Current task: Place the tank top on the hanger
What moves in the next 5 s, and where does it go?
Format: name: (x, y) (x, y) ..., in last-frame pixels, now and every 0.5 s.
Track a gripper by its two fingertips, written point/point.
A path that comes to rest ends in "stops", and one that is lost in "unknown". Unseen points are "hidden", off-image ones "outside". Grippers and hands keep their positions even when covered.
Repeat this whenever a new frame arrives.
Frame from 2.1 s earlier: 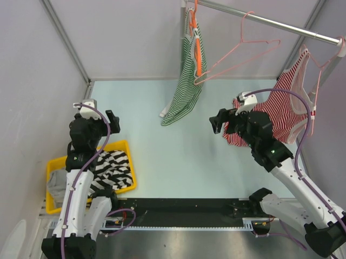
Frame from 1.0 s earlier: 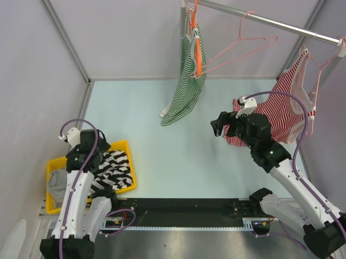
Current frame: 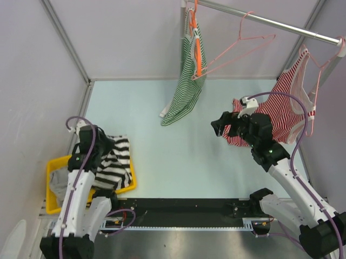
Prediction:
black-and-white striped tank top: (112, 163) (140, 111) (191, 159) (195, 163) (193, 161) (187, 157) (185, 157) stops
pink wire hanger: (237, 50) (240, 55) (240, 54) (237, 51) (238, 51) (237, 52) (239, 55) (241, 54) (232, 57) (244, 53) (233, 58)
robot's left gripper: (113, 141)/(113, 141) (135, 83)/(135, 83) (154, 127)/(169, 128) (159, 140)/(175, 144) (179, 155)/(185, 158) (163, 131)/(176, 136) (160, 135)/(177, 139) (153, 139)/(170, 143) (141, 139)/(159, 142) (147, 157)/(163, 157) (168, 167)/(178, 168)
robot's right gripper: (212, 122)/(229, 120) (211, 123)/(228, 120) (216, 126)/(233, 123) (212, 138)/(228, 139) (209, 136)/(225, 138) (209, 137)/(225, 139) (209, 132)/(222, 136) (209, 130)/(209, 130) (167, 146)/(167, 146) (166, 155)/(180, 150) (202, 140)/(217, 140)

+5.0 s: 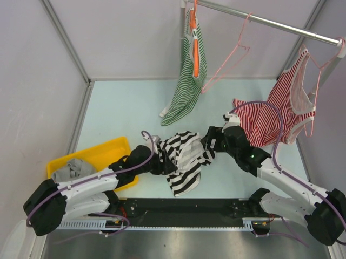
black-and-white striped tank top: (185, 160) (185, 160) (178, 159) (177, 159) (177, 159) (169, 148) (161, 145) (143, 98) (157, 100) (170, 132) (149, 79)
pink wire hanger: (232, 59) (244, 48) (238, 63) (242, 50) (244, 62) (239, 56) (238, 49) (242, 51) (238, 45) (240, 49) (235, 50)
robot's left gripper: (167, 167)/(177, 167) (179, 168)/(179, 168) (145, 148)/(145, 148) (142, 156)/(142, 156) (141, 153)/(141, 153) (136, 107)/(136, 107) (134, 106)/(134, 106) (113, 49)/(113, 49) (110, 75)/(110, 76) (124, 68)/(124, 68) (117, 35)/(117, 35)
robot's right gripper: (202, 140)/(217, 140) (206, 138)/(221, 139) (203, 143)/(217, 143) (195, 144)/(207, 144) (200, 146)/(200, 146) (205, 133)/(205, 133) (203, 134)/(203, 134) (196, 54)/(196, 54) (212, 56)/(212, 56) (212, 42)/(212, 42) (180, 30)/(180, 30)

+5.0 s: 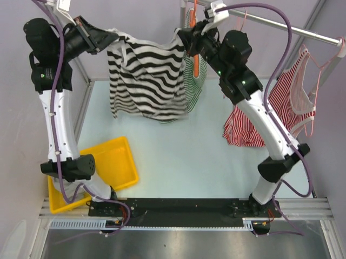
black-and-white striped tank top: (148, 78) (175, 95) (174, 128) (178, 142) stops
pink wire hanger: (235, 50) (238, 50) (237, 50) (237, 58) (237, 52) (237, 56) (238, 53) (237, 55) (238, 47) (237, 50) (236, 78)
robot's left gripper: (117, 35)/(117, 35) (153, 102)/(153, 102) (169, 159)/(171, 159) (163, 162)/(175, 168) (153, 147)/(168, 150) (139, 136)/(154, 138) (139, 141)/(153, 143) (138, 146)/(153, 148) (138, 148)/(153, 149) (141, 151)/(154, 153) (158, 170)/(170, 173)
robot's right gripper: (180, 30)/(180, 30) (196, 63)/(196, 63) (209, 118)/(209, 118) (216, 141)/(233, 141) (216, 141)/(232, 133) (219, 89)/(242, 82) (229, 57)/(252, 53) (235, 57)/(245, 56) (241, 52)/(241, 52) (238, 52)/(238, 52) (242, 81)/(242, 81)

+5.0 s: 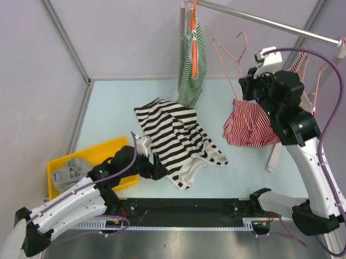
pink wire hanger: (236, 77) (232, 114) (224, 123) (213, 138) (206, 165) (205, 170) (202, 170) (197, 171) (195, 170) (195, 169) (197, 163)
robot's left gripper: (157, 168)/(169, 172) (165, 183)/(176, 183) (170, 179)/(180, 176) (168, 175)/(168, 175) (156, 165)/(156, 165) (155, 166)/(155, 166) (155, 165)/(155, 165) (158, 163)/(158, 163) (163, 157)/(163, 157) (153, 156)/(164, 157) (147, 153)/(159, 157)
robot's right gripper: (241, 79)/(241, 79) (238, 114)/(238, 114) (229, 121)/(229, 121) (220, 134)/(220, 134) (211, 161)/(211, 161) (212, 165)/(212, 165) (209, 166)/(209, 166) (205, 168)/(205, 168) (202, 167)/(202, 167) (203, 166)/(203, 166) (204, 160)/(204, 160)

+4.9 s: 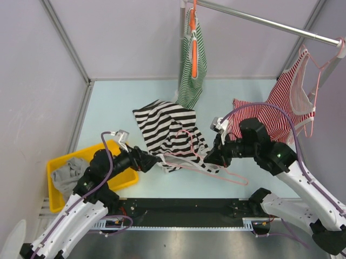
black-and-white striped tank top: (174, 137) (173, 137) (173, 138) (173, 138) (173, 141) (171, 151) stops
pink wire hanger: (197, 163) (195, 167) (196, 165) (196, 164) (196, 164) (194, 163) (187, 156) (179, 149) (174, 146) stops
robot's left gripper: (148, 152)/(159, 157) (147, 150)/(158, 158) (156, 156)/(164, 166) (165, 161)/(171, 171) (171, 165)/(172, 167) (170, 169)/(170, 169) (167, 159)/(167, 159) (160, 155)/(160, 155) (157, 152)/(157, 152) stops
robot's right gripper: (204, 160)/(204, 160) (202, 163)/(202, 163) (204, 161)/(204, 161) (204, 160)/(204, 160) (204, 158)/(204, 158) (202, 153)/(202, 153) (198, 149)/(204, 143) (205, 139)/(214, 132) (191, 194)/(198, 186) (192, 196)/(198, 190) (194, 185)/(194, 185)

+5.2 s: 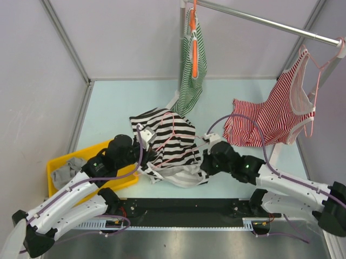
black-and-white striped tank top: (169, 149) (171, 143) (172, 140) (173, 140) (174, 139) (173, 140) (172, 140) (170, 140) (169, 140) stops
pink wire hanger: (174, 146) (175, 143) (177, 143) (178, 142) (179, 143) (180, 144) (180, 145) (182, 148) (184, 153) (183, 155) (183, 157)
robot's left gripper: (156, 152)/(156, 152) (156, 151)/(156, 151) (157, 151)/(157, 151) (157, 151)/(157, 151) (158, 152)/(158, 152) (159, 152)/(159, 152) (159, 153)/(159, 153) (158, 156)/(158, 156) (159, 158)/(159, 158) (158, 160)/(158, 160) (156, 160)/(156, 160)
robot's right gripper: (201, 168)/(201, 168) (215, 150)/(215, 150) (225, 137)/(225, 137) (227, 133)/(227, 133) (226, 122)/(226, 122) (205, 124)/(205, 124) (197, 128)/(211, 124) (206, 134)/(216, 121) (212, 153)/(218, 136) (211, 159)/(217, 141) (212, 153)/(212, 152)

